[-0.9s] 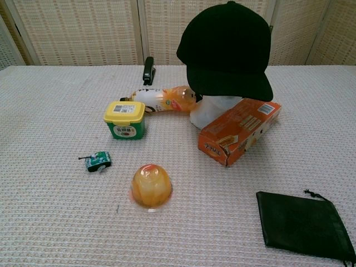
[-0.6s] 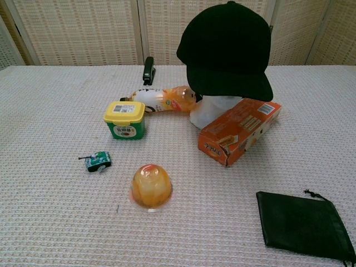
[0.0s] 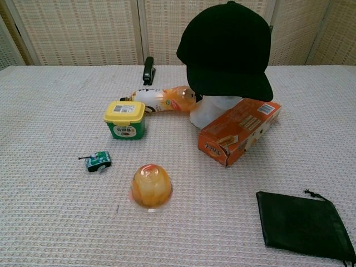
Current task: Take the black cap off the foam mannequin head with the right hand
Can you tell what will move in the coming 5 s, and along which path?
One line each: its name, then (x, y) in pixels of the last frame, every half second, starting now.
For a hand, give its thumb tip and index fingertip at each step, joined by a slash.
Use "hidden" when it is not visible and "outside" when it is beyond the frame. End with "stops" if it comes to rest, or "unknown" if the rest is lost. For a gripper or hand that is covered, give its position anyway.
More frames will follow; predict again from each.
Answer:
black baseball cap: (226, 52) (226, 52) (226, 52) (226, 52) (226, 50) (229, 34) (244, 27) (271, 27) (308, 53) (305, 87) (300, 91)
right robot hand: outside (311, 122)/(305, 85) (263, 119)/(260, 85) (255, 107)/(252, 75) (258, 91)/(256, 76) (270, 59)/(267, 48) (287, 19)/(283, 7) (314, 4)/(309, 0) outside (344, 99)/(336, 79) (334, 126)/(327, 97)

